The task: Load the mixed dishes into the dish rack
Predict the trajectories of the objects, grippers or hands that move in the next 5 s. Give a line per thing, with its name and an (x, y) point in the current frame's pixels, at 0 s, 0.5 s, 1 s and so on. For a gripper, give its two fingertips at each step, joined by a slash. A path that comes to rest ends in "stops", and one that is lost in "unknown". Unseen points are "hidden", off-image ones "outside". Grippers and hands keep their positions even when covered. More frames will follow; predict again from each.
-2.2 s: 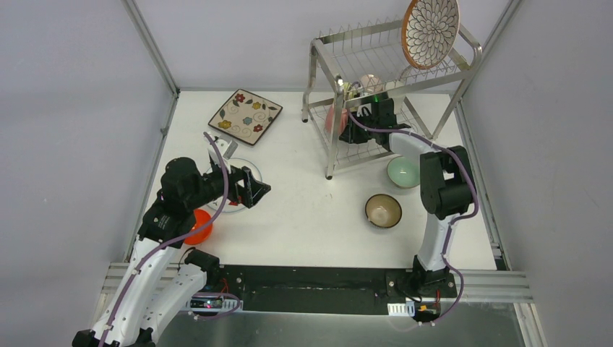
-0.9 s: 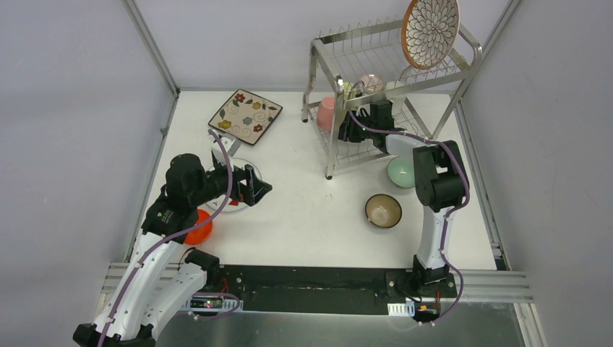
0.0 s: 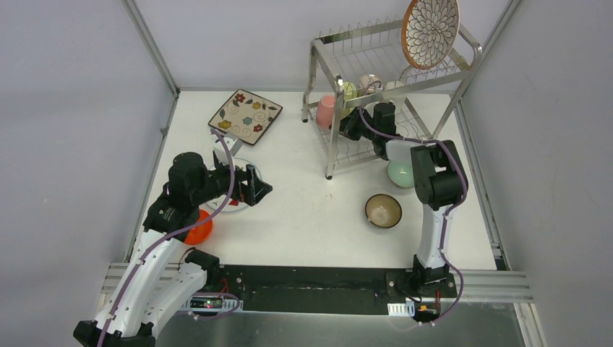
robot's left gripper: (250, 175)/(271, 185) (250, 175)/(271, 185) (250, 175)/(272, 185) (250, 175)/(272, 185) (250, 175)/(272, 185) (251, 176)/(272, 185) (251, 176)/(273, 185) (248, 176)/(270, 185) (245, 179)/(269, 183) (241, 193)/(266, 188) (246, 197)/(269, 191)
robot's right gripper: (331, 126)/(332, 127) (327, 123)/(328, 124) (329, 125)/(330, 126) (345, 116)/(348, 120) (345, 115)/(348, 118) (341, 116)/(344, 120) (354, 124)/(355, 129) (362, 146)/(364, 152) (377, 174)/(381, 180) (362, 192)/(367, 196) (326, 206)/(334, 208)

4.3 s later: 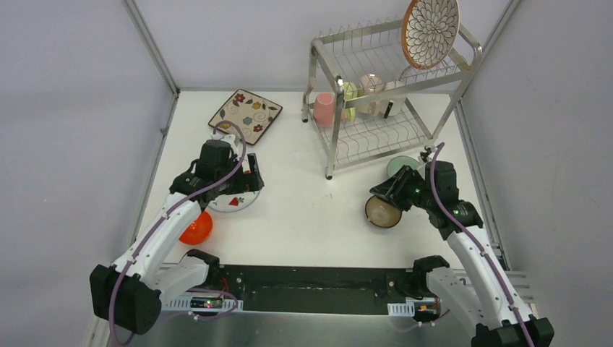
round white watermelon plate: (233, 185) (233, 185) (233, 185) (237, 190) (250, 195) (254, 197) (255, 197) (256, 197) (256, 196) (259, 198) (263, 201)
robot's left gripper: (236, 187)/(262, 184) (246, 197)/(269, 191) (251, 197)/(271, 192) (263, 195)/(279, 191) (280, 198)/(293, 193) (283, 190)/(298, 185) (241, 157)/(269, 160) (228, 167)/(256, 172) (222, 166)/(251, 171) (220, 165)/(250, 170) (227, 168)/(255, 173)
robot's right gripper: (371, 189)/(376, 194) (332, 209)/(339, 211) (322, 200)/(330, 202) (313, 204)/(321, 205) (314, 204)/(322, 205) (310, 207)/(319, 209) (304, 200)/(314, 202) (289, 202)/(300, 204) (284, 200)/(296, 201) (281, 194)/(287, 195) (293, 198)/(293, 198)

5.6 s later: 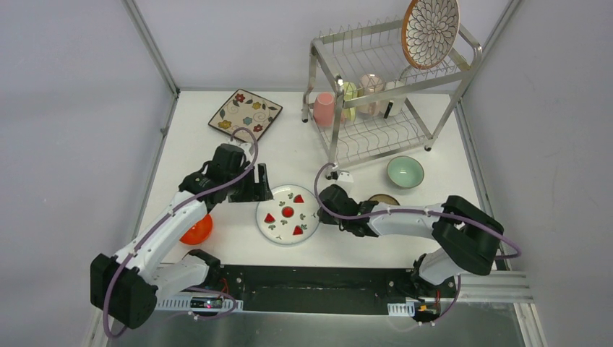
round white watermelon plate: (288, 214) (292, 216) (292, 216) (299, 214) (303, 213) (303, 213) (300, 213) (298, 213) (294, 215) stops
robot's left gripper: (252, 198)/(271, 196) (257, 212)/(271, 209) (262, 215)/(271, 213) (271, 214)/(271, 214) (275, 209)/(275, 209) (276, 207)/(276, 207) (274, 208)/(274, 208) (270, 211)/(270, 211) (267, 214)/(267, 214) stops
robot's right gripper: (319, 212)/(319, 212) (324, 211)/(332, 211) (324, 210)/(335, 211) (325, 211)/(336, 213) (327, 206)/(340, 208) (331, 205)/(345, 208) (324, 207)/(337, 209) (316, 207)/(328, 209) (312, 204)/(322, 208) (309, 200)/(319, 205) (305, 201)/(314, 207)

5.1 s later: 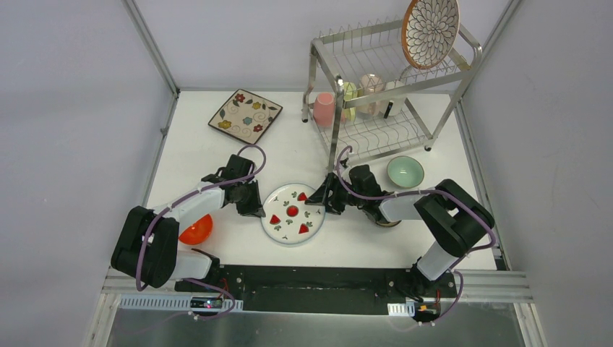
round white watermelon plate: (292, 213) (293, 213) (297, 209) (307, 204) (332, 199) (366, 183) (383, 152) (395, 113) (395, 56) (407, 17) (424, 19)
robot's left gripper: (266, 215)/(266, 215) (267, 215)/(267, 215) (269, 213)/(271, 212) (271, 196)/(285, 192) (265, 191)/(286, 190) (260, 192)/(282, 195) (259, 195)/(280, 199) stops
robot's right gripper: (304, 201)/(312, 207) (307, 204)/(311, 207) (313, 203)/(315, 204) (324, 198)/(325, 199) (351, 201)/(353, 202) (390, 185)/(392, 186) (413, 164)/(415, 164) (418, 115)/(421, 115) (412, 51)/(416, 51) (430, 11)/(433, 11) (450, 14)/(453, 14)

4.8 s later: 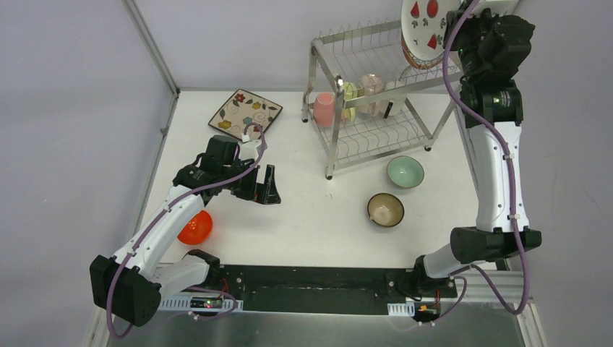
round white watermelon plate: (431, 13) (410, 32) (408, 32) (414, 27) (415, 27) (427, 25) (420, 31) stops
robot's right gripper: (452, 11)/(455, 11) (432, 28)/(434, 28) (428, 30)/(430, 30) (435, 25)/(438, 25) (436, 25)/(439, 25) (446, 22)/(449, 22) (438, 32)/(441, 32) (438, 28)/(448, 28) (436, 36)/(450, 36) (425, 39)/(446, 38) (422, 70)/(452, 73)

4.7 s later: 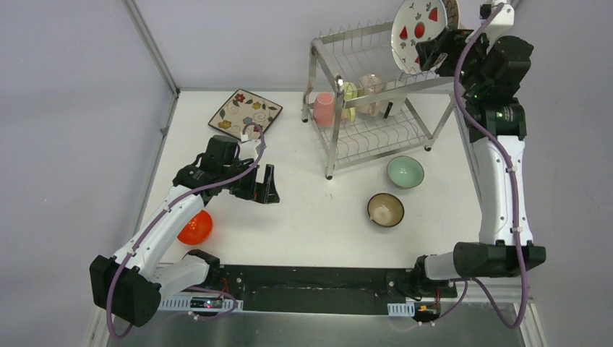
square floral plate: (245, 117) (245, 117) (245, 117) (245, 117) (245, 117) (245, 117) (246, 116) (246, 118) (246, 130) (249, 145) (252, 156)
robot's left gripper: (258, 194)/(280, 199) (251, 192)/(275, 195) (234, 177)/(260, 175) (226, 148)/(247, 141) (230, 144)/(238, 132) (240, 147)/(243, 138) (244, 140)/(245, 134) (245, 141)/(245, 139) (244, 155)/(245, 153) (247, 171)/(248, 170) (250, 186)/(250, 185)
robot's right gripper: (420, 43)/(445, 44) (412, 115)/(438, 119) (389, 172)/(408, 182) (386, 181)/(403, 191) (388, 184)/(405, 191) (389, 185)/(407, 193) (390, 188)/(407, 198) (392, 192)/(408, 207) (398, 193)/(412, 209) (393, 195)/(405, 211) (390, 192)/(401, 207)

